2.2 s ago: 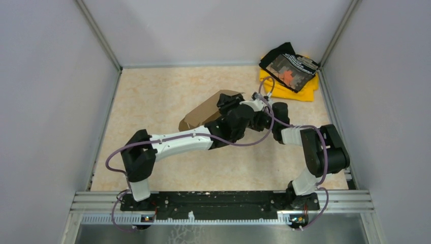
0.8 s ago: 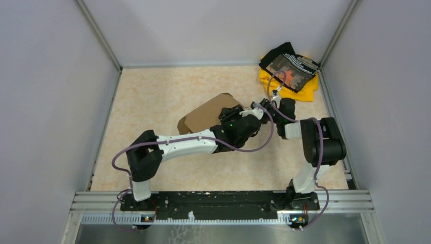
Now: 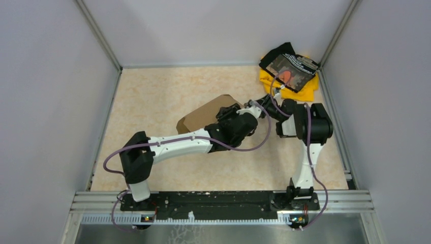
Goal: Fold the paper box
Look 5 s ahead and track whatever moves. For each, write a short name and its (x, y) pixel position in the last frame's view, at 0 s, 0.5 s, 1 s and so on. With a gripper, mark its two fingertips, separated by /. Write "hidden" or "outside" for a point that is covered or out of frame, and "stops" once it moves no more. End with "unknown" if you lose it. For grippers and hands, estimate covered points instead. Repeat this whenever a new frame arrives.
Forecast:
robot's left gripper: (222, 108)/(227, 112) (223, 111)/(227, 115) (224, 112)/(228, 116) (225, 113)/(229, 118) (225, 114)/(230, 119) (225, 114)/(230, 118) (226, 114)/(231, 118) (226, 113)/(231, 118) (227, 115)/(232, 119) (228, 118)/(232, 123) (224, 117)/(228, 122)
robot's right gripper: (245, 104)/(245, 106) (240, 102)/(241, 103) (237, 102)/(237, 104) (237, 100)/(237, 101) (234, 104)/(234, 105) (232, 105)/(232, 106) (231, 106)/(231, 107) (229, 106)/(229, 108) (225, 109)/(227, 109) (223, 110)/(225, 109) (221, 110)/(225, 108)

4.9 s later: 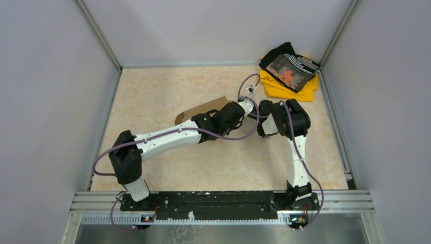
brown cardboard box: (207, 113) (207, 112) (207, 110) (208, 107) (210, 105) (213, 108) (206, 105) (205, 103) (214, 106) (220, 115) (224, 122)
robot's left gripper: (224, 118)/(229, 122) (222, 115)/(226, 119) (221, 115)/(225, 119) (218, 111)/(222, 115) (220, 98)/(225, 102) (224, 104)/(228, 107) (218, 96)/(223, 99) (217, 93)/(221, 95) (217, 85)/(222, 87) (221, 91)/(226, 93) (231, 103)/(236, 106)
robot's right gripper: (222, 110)/(225, 109) (220, 106)/(224, 104) (219, 104)/(223, 101) (216, 97)/(221, 93) (225, 100)/(229, 98) (232, 113)/(238, 112) (233, 119)/(238, 117) (237, 109)/(243, 105) (249, 102)/(259, 101) (261, 104)/(272, 105) (263, 113)/(272, 116)

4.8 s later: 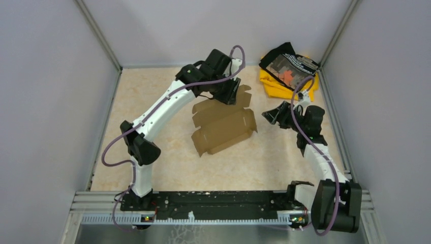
robot's left gripper: (230, 100)/(235, 103) (234, 105)/(239, 109) (235, 93)/(240, 97) (235, 94)/(239, 99) (240, 101)/(244, 106) (237, 92)/(242, 98) (237, 97)/(241, 102) (236, 108)/(240, 113) stops
robot's right gripper: (264, 113)/(273, 115) (262, 117)/(271, 119) (263, 115)/(272, 117) (264, 113)/(273, 116) (264, 114)/(272, 117) (264, 115)/(272, 117) (264, 114)/(272, 116) (263, 114)/(270, 117) (257, 105)/(260, 108) (250, 106)/(253, 107) (246, 106)/(248, 107)

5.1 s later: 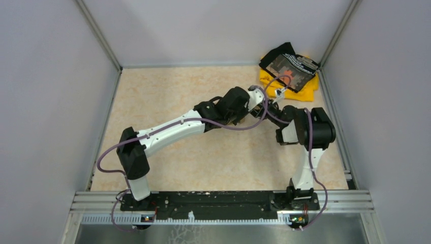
brown cardboard box: (224, 113) (222, 111) (220, 110) (217, 109) (213, 109) (210, 111) (209, 115) (213, 120) (218, 122) stops
robot's left gripper: (237, 109)/(241, 114) (238, 112)/(242, 117) (238, 115)/(242, 119) (234, 114)/(237, 118) (231, 111)/(234, 115) (229, 108)/(233, 112) (232, 107)/(236, 113) (233, 104)/(238, 111) (213, 82)/(220, 86) (207, 96)/(214, 98) (204, 97)/(211, 99)
robot's right gripper: (245, 107)/(247, 107) (241, 110)/(243, 110) (235, 108)/(239, 107) (232, 104)/(235, 103) (228, 102)/(230, 101) (226, 100)/(227, 100) (233, 106)/(234, 106) (239, 119)/(241, 119) (246, 125)/(248, 125) stops

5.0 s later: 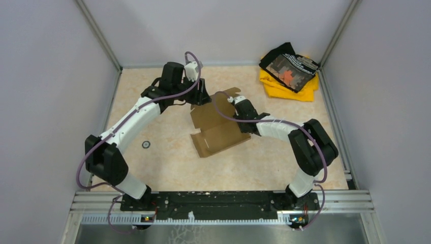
brown cardboard box: (220, 122) (224, 120) (225, 117) (228, 115) (230, 116) (226, 118) (225, 117) stops
robot's left gripper: (204, 97)/(211, 99) (203, 98)/(210, 100) (203, 98)/(210, 100) (202, 98)/(209, 100) (201, 100)/(208, 102) (198, 117)/(205, 118) (188, 119)/(191, 119) (187, 131)/(192, 130) (193, 139)/(199, 137) (199, 136)/(204, 134) (191, 130)/(198, 128)
robot's right gripper: (244, 127)/(245, 126) (248, 126)/(250, 125) (250, 124)/(252, 122) (252, 122)/(254, 121) (257, 123)/(259, 122) (251, 125)/(252, 125) stops

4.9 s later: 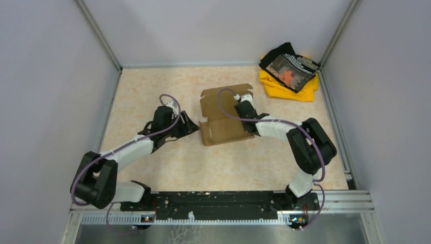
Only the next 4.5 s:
robot's left gripper: (192, 131)/(199, 128) (192, 139)/(195, 137) (197, 134)/(201, 132) (200, 133)/(204, 131) (204, 131)/(208, 129) (208, 129)/(212, 127) (210, 129)/(214, 128) (210, 127)/(215, 127) (209, 124)/(211, 124) (209, 123)/(210, 123)

